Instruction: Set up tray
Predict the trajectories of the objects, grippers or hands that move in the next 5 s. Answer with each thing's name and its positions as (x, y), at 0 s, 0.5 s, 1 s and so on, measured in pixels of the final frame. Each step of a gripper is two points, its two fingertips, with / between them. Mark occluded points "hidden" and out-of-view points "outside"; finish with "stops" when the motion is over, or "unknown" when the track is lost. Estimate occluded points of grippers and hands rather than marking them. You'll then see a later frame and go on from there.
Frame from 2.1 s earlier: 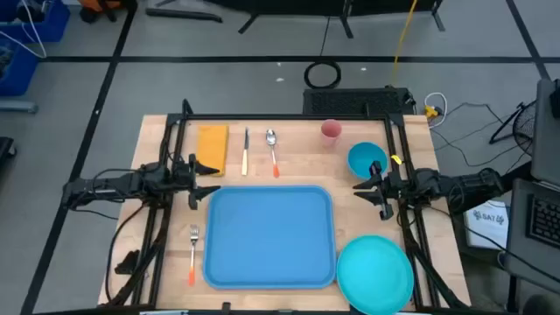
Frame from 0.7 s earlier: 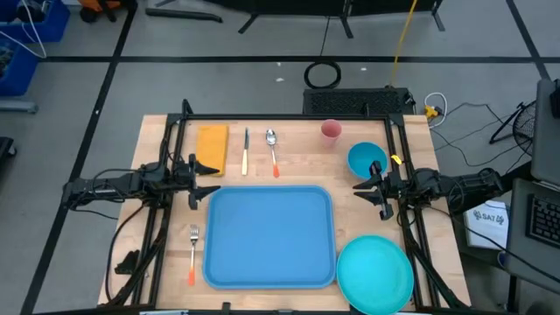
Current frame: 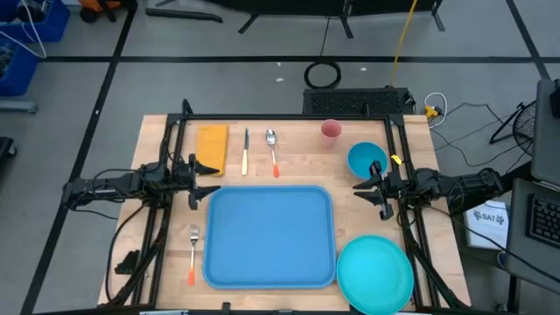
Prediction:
robot's left gripper: (220, 171)/(220, 187) (220, 171)/(220, 187) (220, 171)/(220, 187) (219, 167)/(220, 182) (218, 165)/(219, 179) (216, 152)/(221, 163) (221, 143)/(228, 155) (226, 152)/(231, 164) (226, 163)/(227, 177) stops
robot's right gripper: (352, 195)/(351, 190) (352, 195)/(351, 190) (352, 195)/(351, 190) (352, 195)/(351, 190) (353, 193)/(352, 189) (353, 180)/(353, 176) (374, 133)/(377, 131) (354, 103)/(358, 101) (349, 108)/(353, 107) (334, 121)/(337, 120) (338, 122)/(341, 120)

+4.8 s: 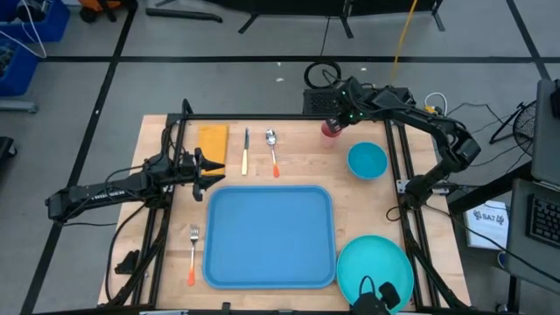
pink cup: (331, 133) (331, 132) (324, 134) (310, 150) (300, 186) (310, 194) (315, 198) stops
robot's right gripper: (338, 120)/(341, 119) (340, 128)/(343, 126) (335, 126)/(335, 126) (314, 135)/(314, 135) (303, 181)/(303, 181) (318, 186)/(318, 186) (319, 186)/(319, 186) (318, 183)/(320, 179) (326, 199)/(327, 194) (356, 233)/(358, 229) (378, 241)/(383, 236)

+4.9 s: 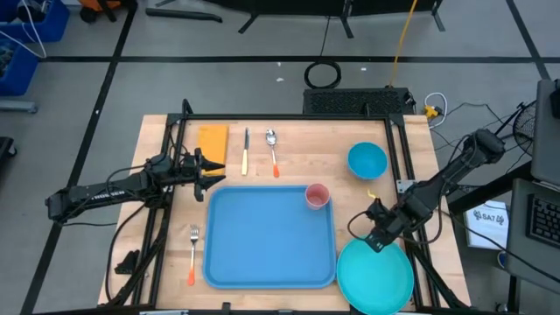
teal plate: (375, 275) (375, 275) (373, 273) (367, 270) (346, 264) (322, 262) (309, 261) (296, 261) stops
robot's right gripper: (375, 240)/(380, 236) (380, 238)/(385, 234) (376, 241)/(381, 237) (385, 241)/(385, 240) (371, 243)/(371, 243) (327, 227)/(327, 227) (309, 224)/(309, 224) (303, 231)/(303, 231) (312, 234)/(312, 234) (317, 236)/(317, 236) (316, 236)/(316, 233)

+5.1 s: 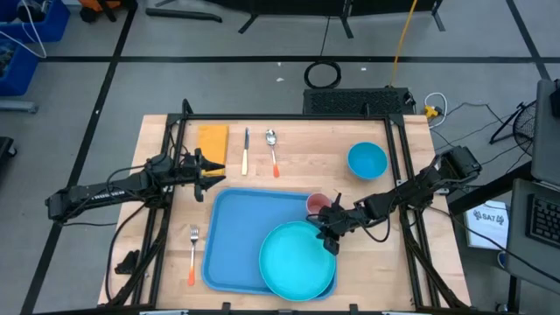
pink cup: (318, 207) (318, 206) (317, 205) (314, 205) (307, 207) (300, 208) (303, 208) stops
teal plate: (297, 261) (293, 262) (286, 256) (277, 253) (277, 253) (277, 253) (277, 253) (277, 253) (277, 253) (284, 254) (291, 256)
robot's right gripper: (315, 237)/(316, 233) (312, 236)/(313, 231) (309, 238)/(311, 233) (306, 241)/(306, 236) (301, 246)/(300, 242) (302, 251)/(301, 248) (291, 249)/(291, 249) (284, 260)/(284, 260) (297, 257)/(297, 257) (308, 258)/(308, 258) (320, 257)/(320, 257)

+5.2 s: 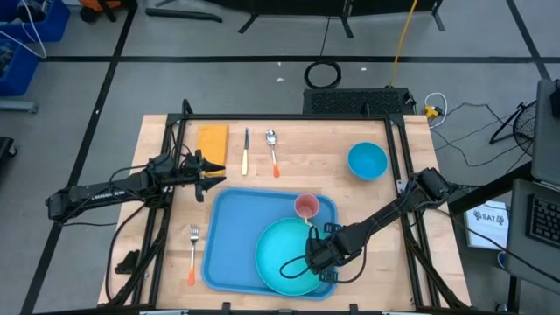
blue bowl: (367, 161) (367, 161) (367, 161) (367, 161) (367, 161) (367, 161) (367, 161) (365, 163) (361, 166) (353, 161) (324, 203)
robot's right gripper: (324, 257)/(324, 256) (326, 259)/(326, 259) (302, 230)/(302, 230) (350, 145)/(350, 145) (381, 149)/(382, 148) (381, 156)/(387, 152) (382, 156)/(388, 152) (379, 159)/(385, 155) (377, 159)/(378, 159) (365, 150)/(365, 150) (327, 178)/(327, 178)

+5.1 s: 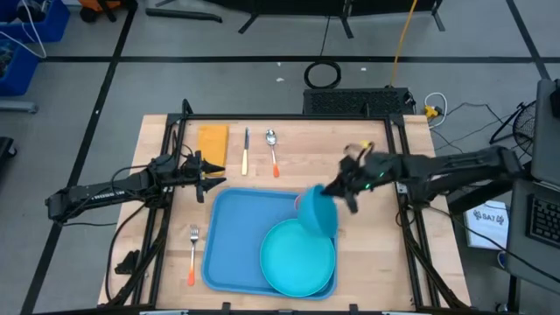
blue bowl: (318, 211) (305, 251) (304, 257) (304, 258) (303, 260) stops
robot's right gripper: (321, 191)/(321, 191) (301, 235)/(301, 235) (307, 237)/(307, 237) (306, 236)/(306, 235) (302, 242)/(303, 237) (300, 228)/(300, 222) (327, 224)/(327, 218) (363, 204)/(363, 199) (360, 209)/(359, 203) (352, 215)/(351, 210) (349, 215)/(348, 210)

